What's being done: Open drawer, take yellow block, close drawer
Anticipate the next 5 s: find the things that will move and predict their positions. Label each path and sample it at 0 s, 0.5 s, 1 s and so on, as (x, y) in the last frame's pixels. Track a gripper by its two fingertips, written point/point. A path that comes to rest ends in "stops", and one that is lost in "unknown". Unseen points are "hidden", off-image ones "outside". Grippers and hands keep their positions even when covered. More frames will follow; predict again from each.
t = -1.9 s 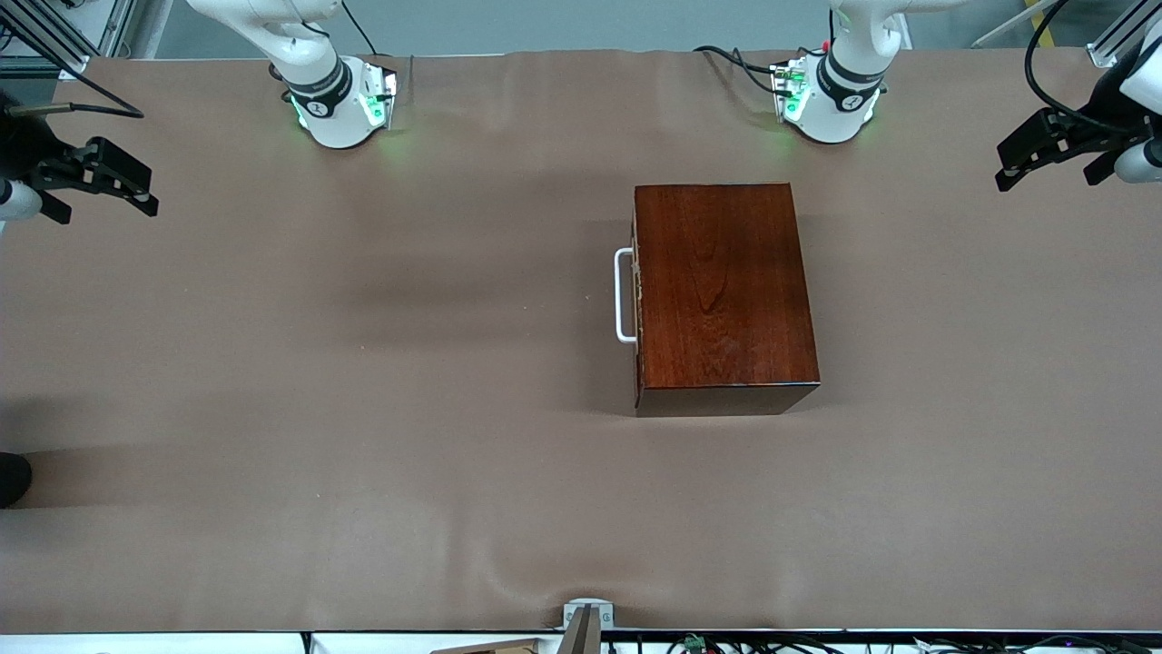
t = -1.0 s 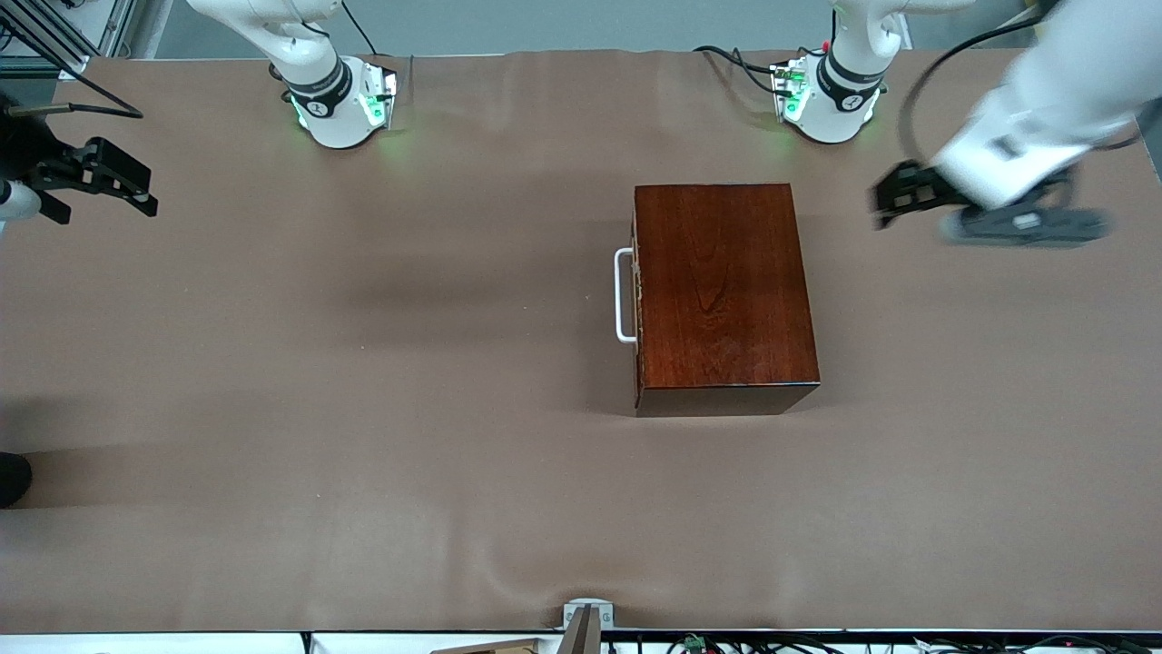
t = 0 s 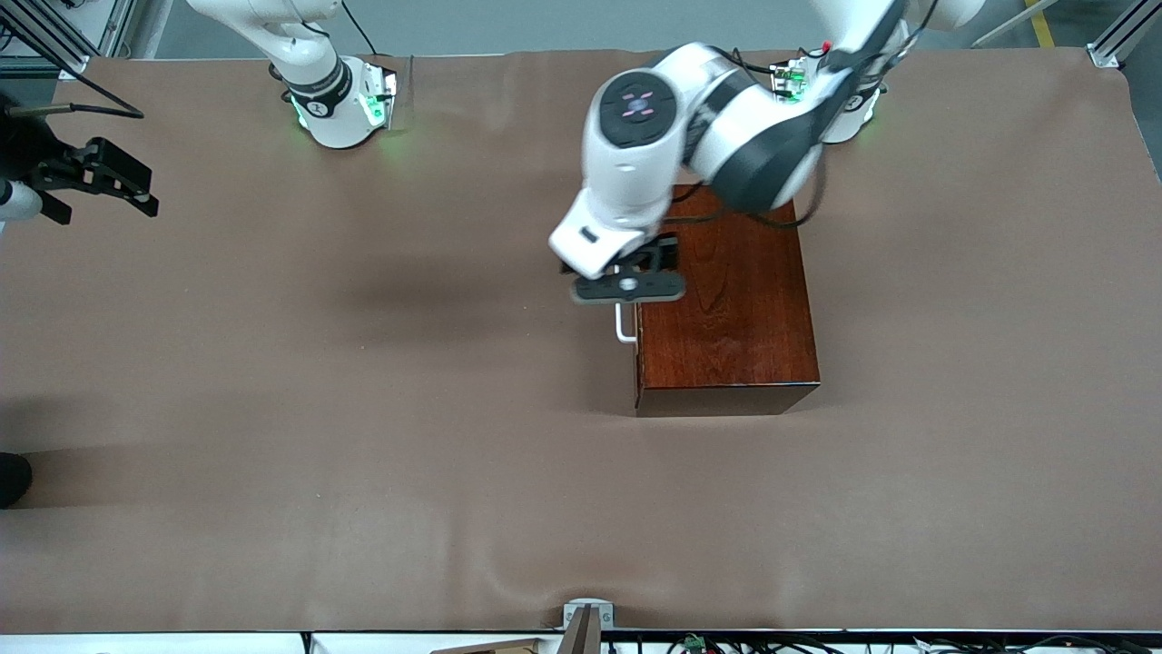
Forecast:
wooden drawer with white handle: (704, 298) (704, 298) (704, 298) (704, 298) (704, 298) (700, 298) (679, 298) (644, 298) (628, 298) stops
robot's left gripper: (586, 278)/(648, 276) (550, 294)/(604, 290) (567, 293)/(617, 287) (575, 295)/(624, 288) (580, 300)/(627, 291) (572, 312)/(620, 300) (543, 317)/(591, 304) (506, 314)/(556, 302) (491, 312)/(542, 302) (478, 306)/(532, 297) (548, 285)/(613, 271)
robot's right gripper: (74, 217)/(154, 210) (75, 217)/(155, 210) (75, 217)/(155, 210) (75, 217)/(155, 210) (76, 217)/(155, 210) (76, 218)/(156, 210) (76, 218)/(157, 210) (77, 218)/(157, 210) (78, 219)/(157, 211) (79, 221)/(158, 213) (90, 246)/(167, 238)

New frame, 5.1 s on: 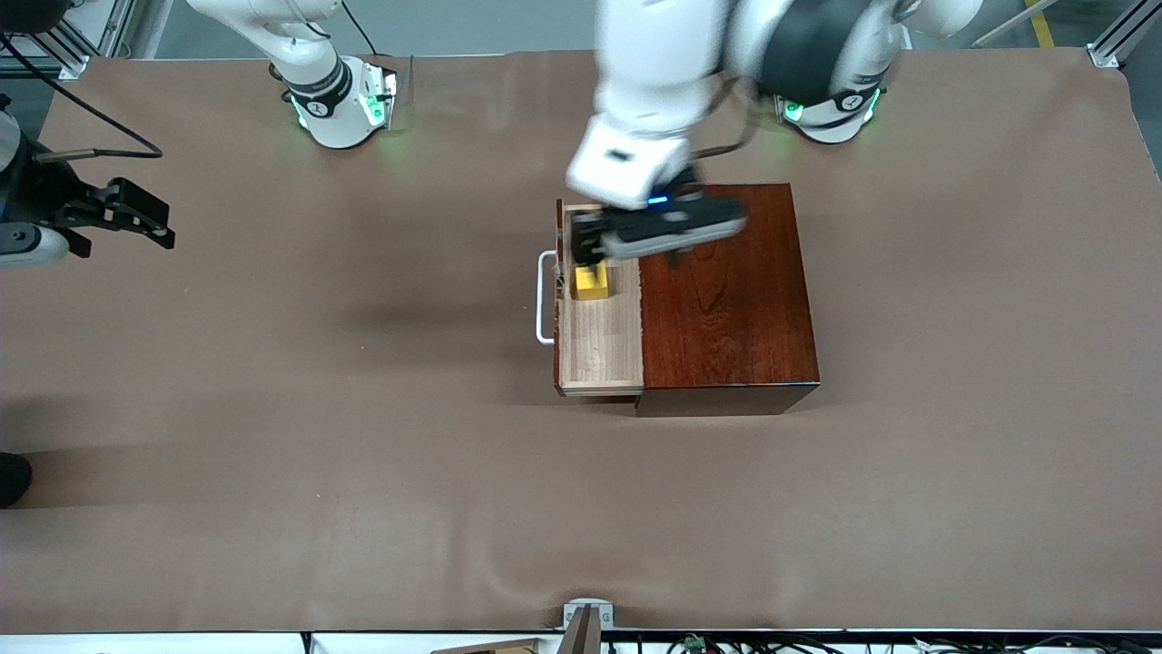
robot's left gripper: (593, 282)/(662, 267) (779, 261)/(859, 252) (938, 256)/(1020, 251) (939, 255)/(1016, 251) (946, 256)/(1024, 253) (939, 259)/(1016, 255) (933, 260)/(1010, 258) stops
robot's right gripper: (93, 250)/(170, 242) (135, 265)/(208, 256) (195, 259)/(265, 259) (259, 248)/(325, 259) (332, 243)/(392, 266) (419, 233)/(464, 273) (475, 234)/(508, 282) (527, 240)/(545, 293) (560, 244)/(570, 298) (593, 247)/(599, 300) (597, 244)/(603, 296)

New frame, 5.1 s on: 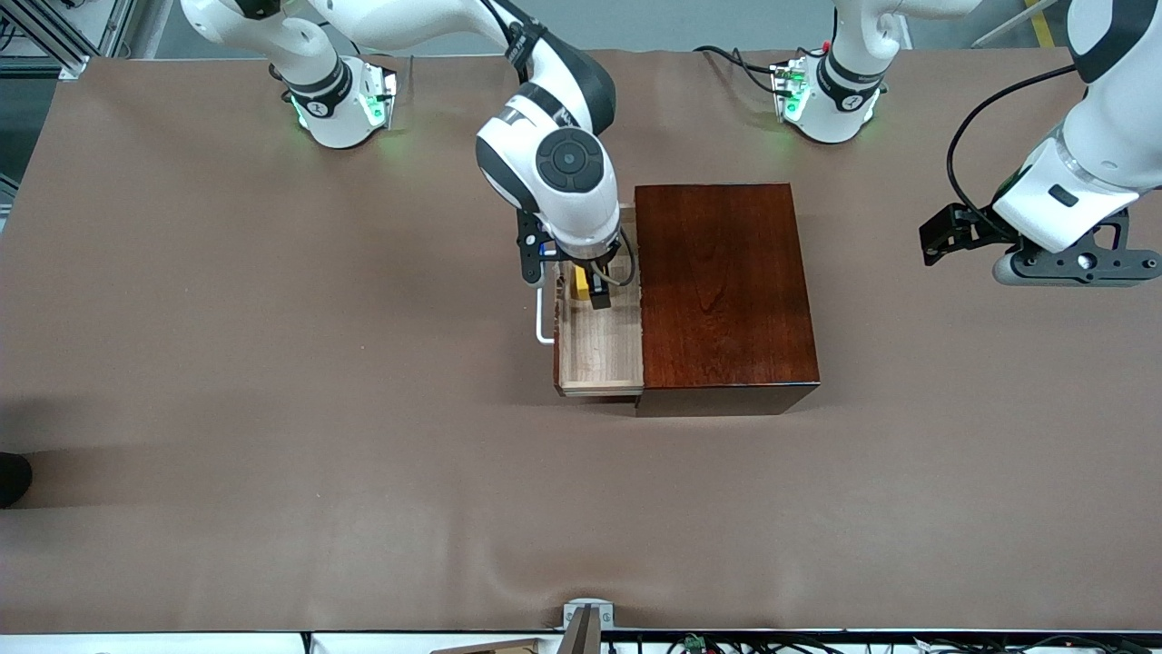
yellow block: (592, 278) (592, 278) (592, 278) (592, 281) (592, 285) (567, 290) (530, 302) (472, 332) (420, 349) (367, 364) (309, 372)
robot's left gripper: (929, 260)/(1005, 261) (926, 260)/(1001, 261) (922, 259)/(997, 261) (912, 255)/(986, 257) (839, 239)/(914, 244) (741, 252)/(810, 252) (617, 281)/(679, 270) (541, 307)/(594, 289) (483, 319)/(529, 295) (465, 322)/(504, 297) (492, 320)/(526, 289)
robot's right gripper: (595, 245)/(602, 295) (587, 250)/(594, 299) (586, 250)/(593, 295) (588, 263)/(593, 291) (592, 270)/(597, 300) (563, 273)/(568, 304) (520, 282)/(532, 313) (456, 315)/(473, 344) (398, 340)/(419, 366) (348, 362)/(374, 381) (302, 367)/(330, 378)

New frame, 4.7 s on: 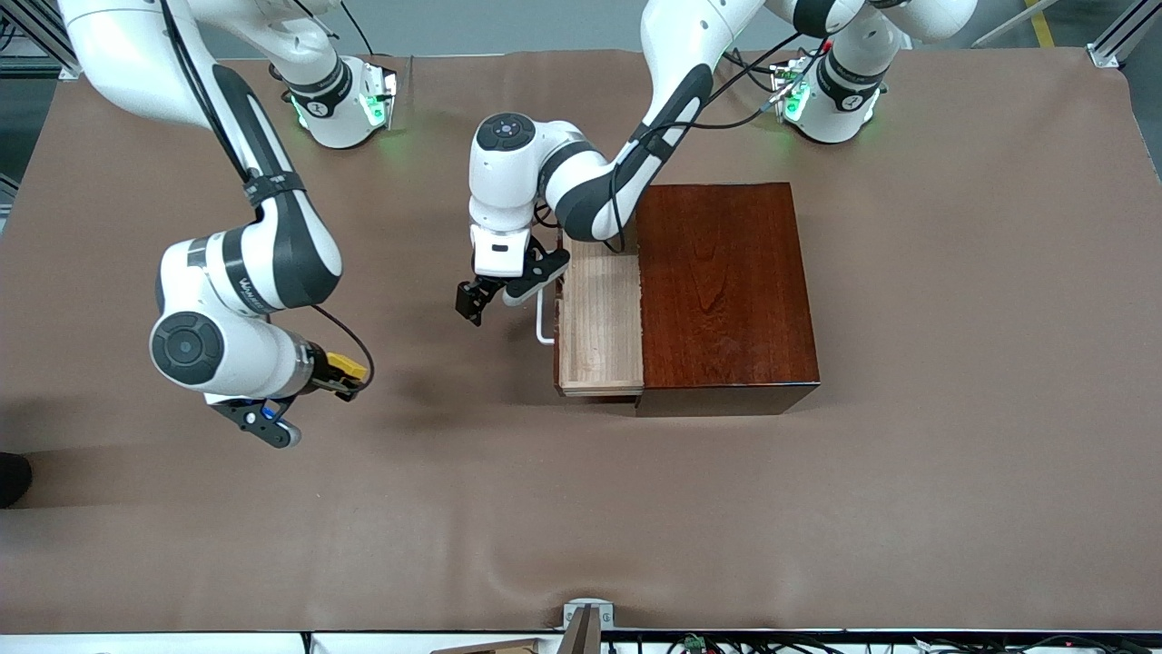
wooden drawer with white handle: (626, 298) (627, 298) (652, 298) (681, 298) (703, 298) stops
yellow block: (345, 371) (284, 372) (256, 370) (259, 364) stops
robot's left gripper: (476, 322)/(513, 295) (494, 319)/(527, 287) (525, 327)/(555, 290) (557, 327)/(583, 286) (590, 329)/(612, 286) (588, 331)/(611, 287) (595, 340)/(628, 295) (718, 316)/(765, 268) (829, 299)/(888, 255) (959, 278)/(1039, 255) (982, 257)/(1069, 249)
robot's right gripper: (324, 366)/(352, 382) (269, 369)/(298, 376) (241, 369)/(270, 372) (234, 363)/(262, 365) (245, 358)/(272, 359) (240, 358)/(267, 359) (230, 359)/(276, 360) (212, 364)/(261, 365) (178, 357)/(234, 357) (126, 328)/(190, 328) (129, 280)/(204, 273)

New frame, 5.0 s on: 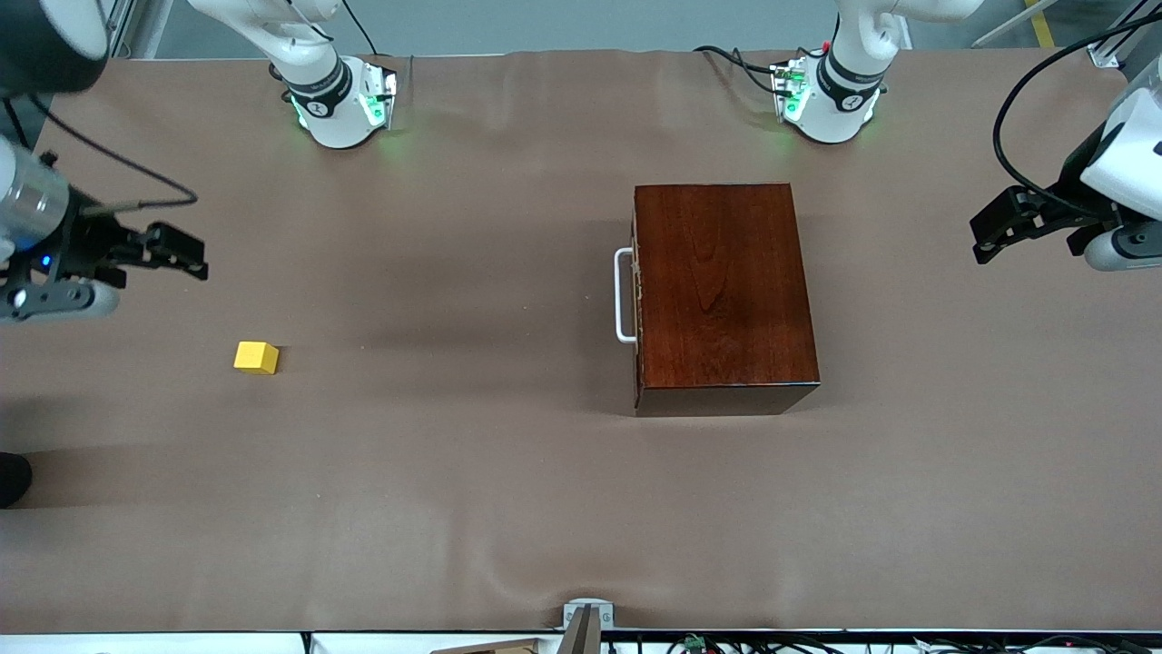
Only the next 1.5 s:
robot's left gripper: (982, 257)/(1069, 249) (971, 231)/(1055, 230) (953, 204)/(1036, 203) (972, 198)/(1057, 197)
robot's right gripper: (128, 281)/(203, 274) (142, 243)/(217, 231) (136, 241)/(211, 229) (86, 242)/(162, 231)

